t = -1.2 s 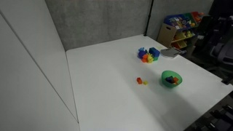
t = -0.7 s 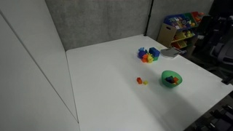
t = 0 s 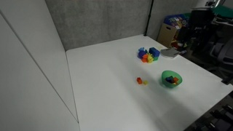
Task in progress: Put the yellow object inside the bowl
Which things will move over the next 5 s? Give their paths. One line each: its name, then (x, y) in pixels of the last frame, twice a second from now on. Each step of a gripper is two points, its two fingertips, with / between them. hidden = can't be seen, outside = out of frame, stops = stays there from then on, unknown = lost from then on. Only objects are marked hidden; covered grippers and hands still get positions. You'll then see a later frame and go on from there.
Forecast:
small yellow block: (145, 83) (145, 83) (145, 83) (145, 83) (145, 83) (145, 83) (145, 83) (145, 83) (146, 82) (145, 78) (149, 70)
gripper: (193, 51)/(181, 52) (175, 57)/(164, 59) (165, 63)/(155, 67) (159, 70)/(150, 74) (156, 76)/(147, 80) (153, 78)/(144, 81) (152, 81)/(144, 84) (151, 82)/(143, 84) (147, 81)/(144, 82) (147, 77)/(144, 78) (150, 70)/(147, 71)

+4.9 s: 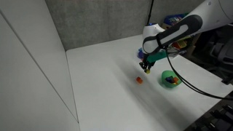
small yellow block: (148, 71) (157, 64) (168, 67) (172, 71) (172, 74) (173, 78) stops
gripper: (149, 71)/(146, 72) (159, 64)/(155, 65) (171, 66)/(167, 67) (174, 73)/(171, 74) (174, 77)/(171, 78) (177, 71)/(168, 73) (180, 62)/(168, 64) (181, 54)/(170, 57) (188, 45)/(176, 48) (204, 33)/(190, 36) (224, 24)/(208, 27)

